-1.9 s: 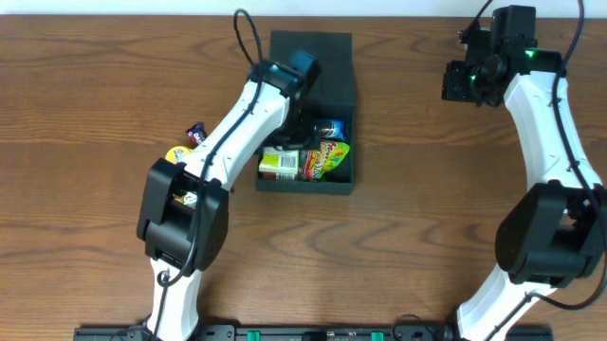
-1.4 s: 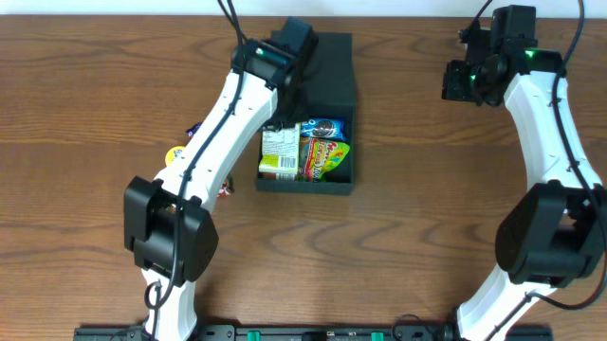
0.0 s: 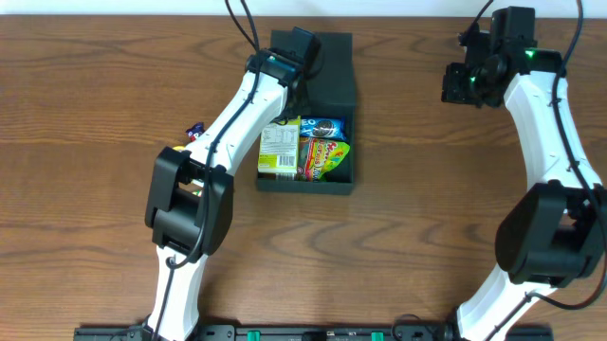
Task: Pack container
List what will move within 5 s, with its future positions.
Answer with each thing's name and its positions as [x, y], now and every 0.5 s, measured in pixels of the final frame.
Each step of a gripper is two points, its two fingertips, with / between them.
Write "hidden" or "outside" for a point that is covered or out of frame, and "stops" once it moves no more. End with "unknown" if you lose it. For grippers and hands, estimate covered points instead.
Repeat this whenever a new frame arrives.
yellow Mentos bottle: [183, 164] [183, 164] [183, 164] [183, 164] [183, 164] [183, 164] [185, 165] [185, 164] [182, 140] [244, 107] [318, 123]
robot's left gripper: [282, 111]/[283, 111] [276, 113]/[277, 113] [228, 113]/[229, 112] [158, 135]/[159, 135] [175, 136]/[181, 132] [155, 175]/[197, 159] [165, 180]/[206, 161] [175, 174]/[198, 162] [171, 151]/[194, 139] [233, 98]/[261, 92] [301, 129]/[329, 124]
robot's right gripper: [448, 89]/[448, 89] [448, 88]/[448, 88] [448, 88]/[448, 88] [448, 87]/[448, 87] [448, 84]/[448, 84] [448, 81]/[448, 81] [448, 82]/[448, 82] [448, 83]/[448, 83] [448, 82]/[448, 82] [462, 84]/[462, 84] [480, 88]/[480, 88]

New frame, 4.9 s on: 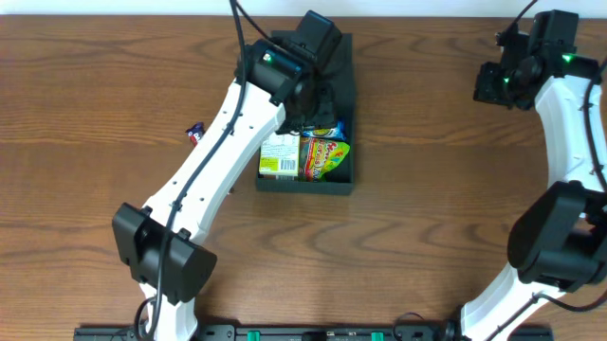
yellow Mentos bottle: [321, 119] [309, 136] [316, 135] [312, 139] [327, 154] [336, 161] stops
robot's left gripper: [300, 122]/[329, 119] [292, 148]/[320, 141] [306, 138]/[333, 136] [296, 141]/[323, 140] [296, 145]/[341, 148] [242, 96]/[295, 102] [137, 156]/[198, 150] [129, 139]/[187, 123] [104, 122]/[159, 97] [108, 112]/[162, 87] [108, 111]/[162, 86]
robot's right gripper: [480, 88]/[480, 88] [479, 89]/[479, 89] [479, 91]/[479, 91] [479, 91]/[479, 91] [479, 91]/[479, 91] [478, 91]/[478, 91] [443, 96]/[443, 96] [373, 132]/[390, 126] [330, 157]/[355, 140] [333, 170]/[359, 150] [330, 171]/[355, 151]

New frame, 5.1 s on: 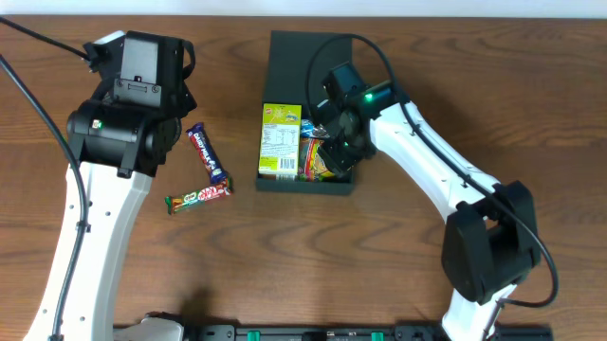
yellow Mentos bottle: [334, 161] [330, 146] [323, 145] [313, 147] [301, 145] [309, 146] [322, 146] [327, 152] [326, 161] stops
robot's right gripper: [330, 168]/[350, 152] [330, 165]/[348, 151] [337, 142]/[357, 127] [311, 150]/[326, 138] [309, 137]/[320, 133] [332, 130]/[344, 137] [331, 116]/[346, 126] [350, 122]/[385, 137] [328, 143]/[359, 121] [327, 137]/[327, 137] [320, 159]/[320, 159]

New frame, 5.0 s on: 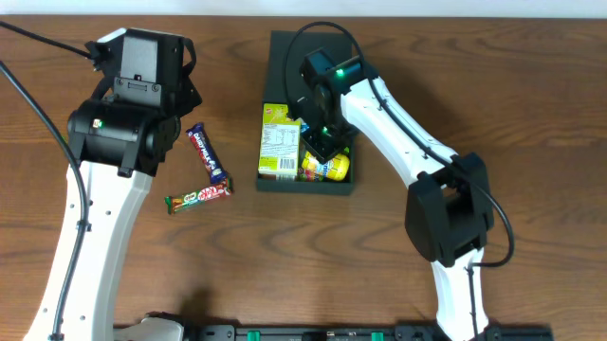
yellow Mentos bottle: [326, 164] [326, 164] [326, 167] [324, 172] [323, 173] [322, 174] [322, 174] [322, 174] [326, 159] [329, 150] [330, 157]
robot's left gripper: [118, 108]/[170, 81] [118, 105]/[170, 78] [118, 105]/[170, 78] [118, 105]/[170, 78] [118, 105]/[170, 78] [118, 95]/[170, 67] [112, 93]/[165, 65] stops
robot's right gripper: [320, 159]/[320, 159] [314, 159]/[314, 159] [324, 148]/[324, 148] [312, 161]/[312, 161] [310, 155]/[310, 155] [315, 159]/[338, 147] [317, 188]/[340, 162] [314, 183]/[329, 163] [314, 176]/[328, 159] [330, 137]/[352, 131] [319, 145]/[342, 147]

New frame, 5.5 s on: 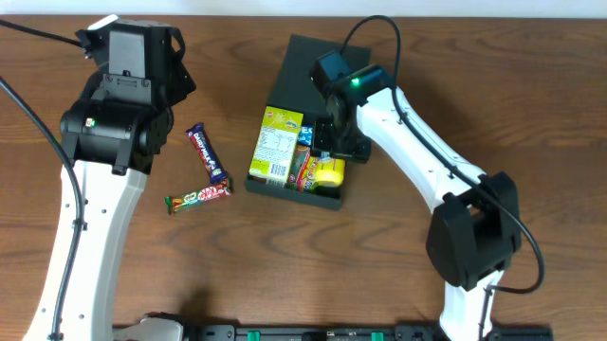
purple Dairy Milk bar: [207, 152] [207, 152] [207, 152] [207, 152] [207, 152] [208, 152] [211, 151] [217, 141] [249, 111] [302, 147] [314, 154]
robot's left gripper: [111, 92]/[164, 65] [111, 95]/[164, 68] [157, 127]/[200, 105] [175, 153]/[213, 135] [188, 156]/[218, 142] [195, 149]/[221, 137] [204, 149]/[217, 143] [205, 145]/[212, 142] [263, 99]/[270, 98] [304, 138]/[315, 142] [267, 110]/[294, 114]
robot's right gripper: [318, 156]/[347, 160] [321, 145]/[362, 152] [382, 108]/[426, 119] [402, 101]/[447, 112] [402, 98]/[447, 109] [402, 96]/[446, 106] [402, 98]/[447, 108] [402, 97]/[447, 107] [432, 94]/[476, 109] [441, 94]/[486, 109] [441, 95]/[486, 109]

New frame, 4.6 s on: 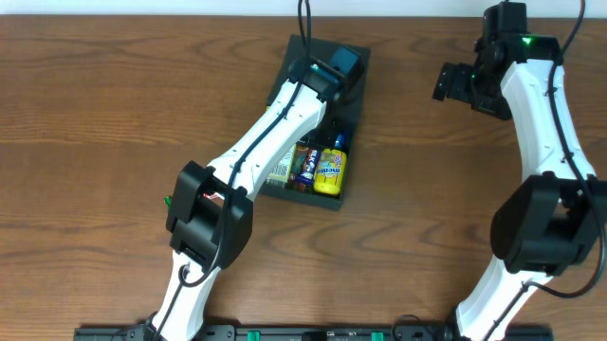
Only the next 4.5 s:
green and red KitKat bar: [198, 196] [198, 196] [198, 196] [198, 196] hidden [198, 196] hidden hidden [280, 111] [299, 143]
robot's left gripper: [303, 140]/[313, 144] [243, 108]/[270, 111] [182, 141]/[210, 141] [189, 170]/[224, 196] [194, 182]/[225, 208] [203, 184]/[225, 203] [205, 189]/[212, 195] [205, 103]/[213, 106] [312, 99]/[318, 101] [301, 124]/[327, 129]

